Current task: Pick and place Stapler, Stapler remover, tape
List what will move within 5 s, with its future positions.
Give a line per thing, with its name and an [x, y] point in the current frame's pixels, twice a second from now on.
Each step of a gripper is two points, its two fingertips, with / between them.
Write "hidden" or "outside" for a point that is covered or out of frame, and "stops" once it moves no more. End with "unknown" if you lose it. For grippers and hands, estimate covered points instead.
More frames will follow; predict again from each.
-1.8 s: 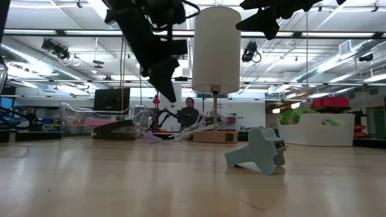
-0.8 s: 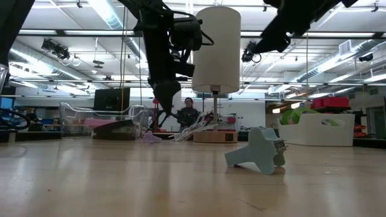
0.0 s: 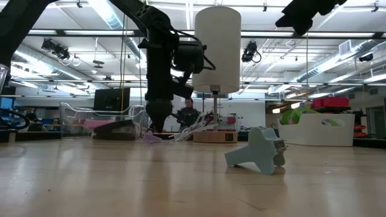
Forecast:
purple staple remover: [151, 138] [151, 138] [151, 138] [151, 138] [151, 138] [151, 138] [151, 138] [147, 123] [144, 108] hidden hidden
pink stapler: [101, 125] [98, 132] stops
robot's left gripper: [159, 124]/[159, 132] [150, 129]/[151, 135] [153, 130]/[153, 136] [152, 128]/[153, 137] [148, 133]/[149, 142] [148, 135]/[149, 140] [149, 136]/[149, 137] [145, 136]/[145, 136] [140, 106]/[140, 106] [144, 50]/[144, 49] [113, 4]/[112, 3]
robot's right gripper: [282, 16]/[276, 26] [286, 24]/[282, 37] [285, 22]/[281, 35] [281, 17]/[278, 31] [281, 16]/[277, 30] [279, 21]/[275, 35] [270, 15]/[267, 29] [271, 14]/[267, 29] [270, 11]/[266, 26] [270, 11]/[266, 26] [268, 8]/[264, 23]

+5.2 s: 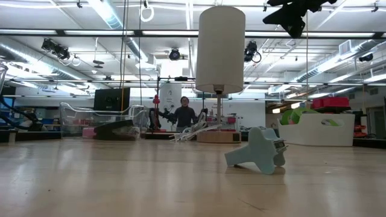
robot's left gripper: outside outside outside outside outside outside outside [39, 16]/outside [148, 10]/[139, 1] outside [186, 13]/[181, 6]

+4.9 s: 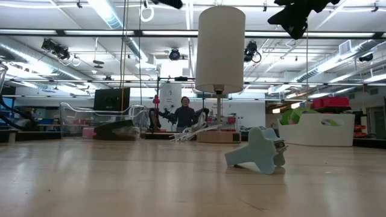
light blue staple remover: [259, 151] [259, 151] [259, 151] [259, 151] [259, 151] [261, 151] [266, 151] [271, 151] [278, 152] stops
robot's left gripper: [179, 4]/outside [218, 44]/[217, 37] [223, 67]/[215, 55] [237, 75]/[215, 61] [258, 100]/[236, 93] [260, 136]/[241, 139] [259, 142]/[244, 147] [258, 153]/[243, 160] [268, 144]/[263, 147] [265, 145]/[265, 146] [277, 109]/[276, 109]
robot's right gripper: [274, 6]/[269, 23] [276, 5]/[271, 22] [280, 1]/[274, 20] [283, 6]/[276, 24] [285, 9]/[278, 27] [288, 14]/[282, 31] [290, 17]/[283, 34] [289, 19]/[282, 36] [288, 19]/[282, 36] stops

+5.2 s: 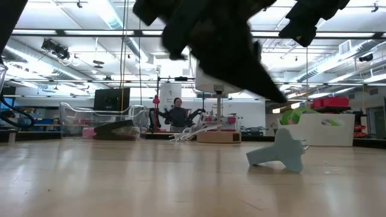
light blue staple remover: [280, 152] [280, 152] [280, 152] [280, 152] [280, 152] [280, 152] [280, 152] [281, 131] [272, 105] [227, 71] [167, 66]
robot's left gripper: [282, 101]/[280, 101] [296, 75]/[292, 69] [300, 69]/[295, 61] [296, 99]/[291, 99] [286, 134]/[282, 142] [288, 137]/[283, 149] [287, 138]/[286, 142] [289, 138]/[288, 138] [280, 86]/[280, 87] [227, 43]/[227, 43] [171, 65]/[171, 65]
robot's right gripper: [286, 21]/[280, 36] [292, 26]/[285, 41] [315, 7]/[305, 23] [324, 0]/[312, 17] [321, 1]/[311, 18] [317, 4]/[309, 20] stops

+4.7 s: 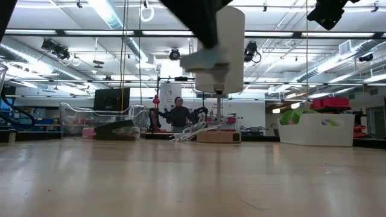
light blue staple remover: [207, 60] [141, 69] [66, 27] hidden hidden hidden hidden hidden hidden hidden hidden
robot's left gripper: [211, 45]/[211, 44] [142, 59]/[142, 59] [64, 12]/[64, 12] outside outside outside outside [35, 29]/[23, 25] [104, 37]/[104, 37] [143, 29]/[143, 29] [145, 26]/[145, 26]
robot's right gripper: [318, 4]/[309, 20] [317, 4]/[308, 20] [313, 7]/[306, 22] [310, 13]/[303, 27] [306, 21]/[300, 34] [303, 18]/[297, 31] [303, 17]/[297, 31] [302, 18]/[296, 30] [298, 22]/[295, 27] stops

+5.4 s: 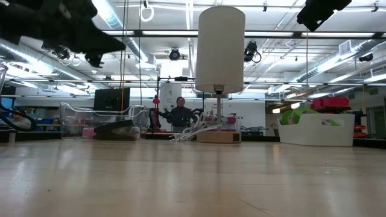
robot's left gripper: [125, 45]/[125, 45] [109, 52]/[109, 52] [104, 68]/[104, 67] [105, 66]/[105, 66] [109, 70]/[109, 69] stops
robot's right gripper: [299, 22]/[299, 23] [298, 21]/[297, 22] [297, 21]/[297, 21] [294, 17]/[294, 18] [292, 14]/[291, 15] outside [272, 10]/[272, 10] [301, 48]/[301, 48] [309, 54]/[309, 54] [312, 55]/[312, 55] [311, 50]/[311, 50]

